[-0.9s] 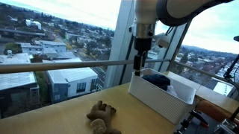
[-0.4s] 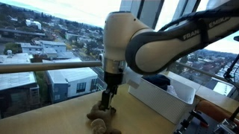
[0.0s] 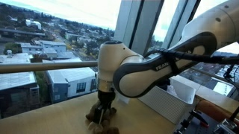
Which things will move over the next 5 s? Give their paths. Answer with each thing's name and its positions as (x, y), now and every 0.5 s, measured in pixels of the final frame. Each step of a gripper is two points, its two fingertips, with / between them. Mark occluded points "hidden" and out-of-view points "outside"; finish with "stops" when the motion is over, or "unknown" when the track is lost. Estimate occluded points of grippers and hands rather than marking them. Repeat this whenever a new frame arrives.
brown plush toy: (102, 121) (102, 117) (105, 110) (121, 82) (150, 70) (175, 78) (178, 89) (179, 98) stops
gripper: (108, 108)/(101, 121) (104, 114)/(98, 123) (107, 111)/(105, 113) (121, 83)/(121, 83) (152, 70)/(152, 70) (180, 81)/(180, 81) (187, 91)/(185, 92) (185, 89)/(178, 93) (185, 82)/(176, 87) stops

